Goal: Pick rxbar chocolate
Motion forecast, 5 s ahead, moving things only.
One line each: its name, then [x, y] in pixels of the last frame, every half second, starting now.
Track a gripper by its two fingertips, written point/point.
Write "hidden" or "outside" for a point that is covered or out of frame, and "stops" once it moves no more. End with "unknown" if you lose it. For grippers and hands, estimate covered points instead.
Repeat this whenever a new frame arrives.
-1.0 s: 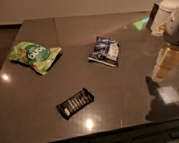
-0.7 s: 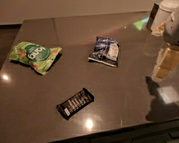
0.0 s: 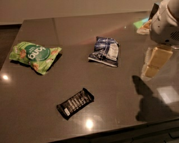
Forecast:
black rxbar chocolate bar: [76, 104] [76, 104] [76, 104] [76, 104] [76, 104] [76, 104] [76, 104] [76, 104] [76, 106] [77, 100] [83, 96]
robot gripper: [138, 32]/[144, 79] [116, 39]/[127, 86] [98, 50]/[112, 95] [87, 59]/[105, 104] [80, 67]/[100, 112] [76, 74]/[96, 116] [75, 81]/[91, 115] [74, 88]/[86, 114] [75, 95]/[82, 110] [77, 91]/[82, 104] [84, 92]/[87, 96]

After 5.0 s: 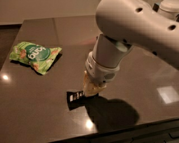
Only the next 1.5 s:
black rxbar chocolate bar: [83, 96] [84, 87] [83, 78] [82, 71]
robot gripper: [84, 92]/[87, 96] [86, 84]/[88, 88] [85, 74]/[87, 78] [84, 67]/[86, 70]

